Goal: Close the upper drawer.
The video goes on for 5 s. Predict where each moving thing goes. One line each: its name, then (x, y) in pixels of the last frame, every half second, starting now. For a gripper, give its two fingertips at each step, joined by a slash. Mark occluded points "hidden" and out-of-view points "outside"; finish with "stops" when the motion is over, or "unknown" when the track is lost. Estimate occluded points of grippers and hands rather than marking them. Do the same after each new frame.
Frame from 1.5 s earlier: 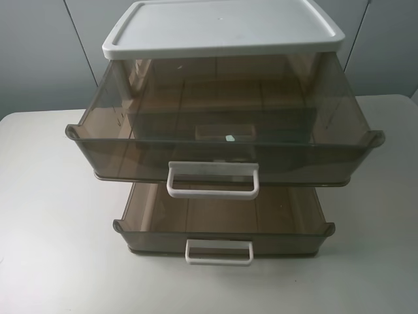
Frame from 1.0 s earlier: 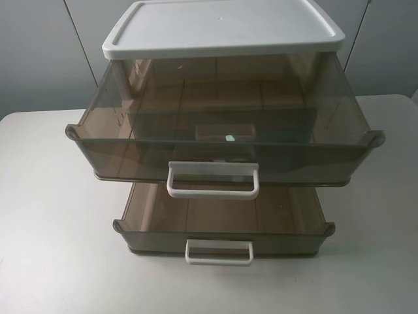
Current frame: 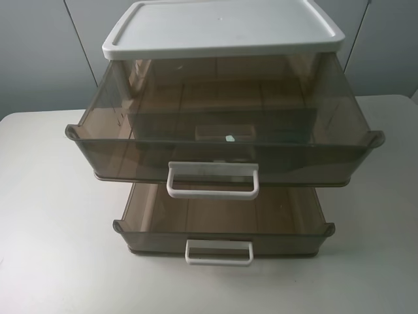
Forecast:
translucent brown drawer with white handle: (224, 118) (224, 118) (224, 118) (224, 118) (224, 107) (225, 97) (225, 89) (224, 80) (223, 73) stops
black gripper: outside (248, 142)/(276, 52) (185, 271)/(247, 293) (198, 252)/(238, 279) (199, 250)/(238, 274) (200, 248)/(239, 271) (204, 232)/(236, 248) (212, 183)/(237, 192) (212, 170)/(239, 176) (284, 143)/(300, 140) (382, 92)/(372, 81)

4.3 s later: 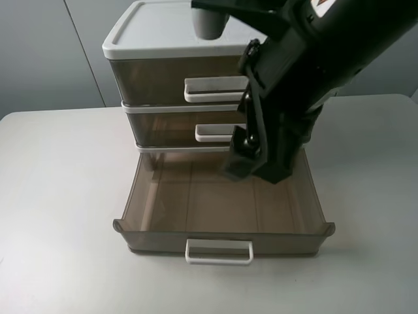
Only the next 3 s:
black gripper: (225, 174)/(257, 175) (382, 92)/(372, 81) outside outside outside outside outside

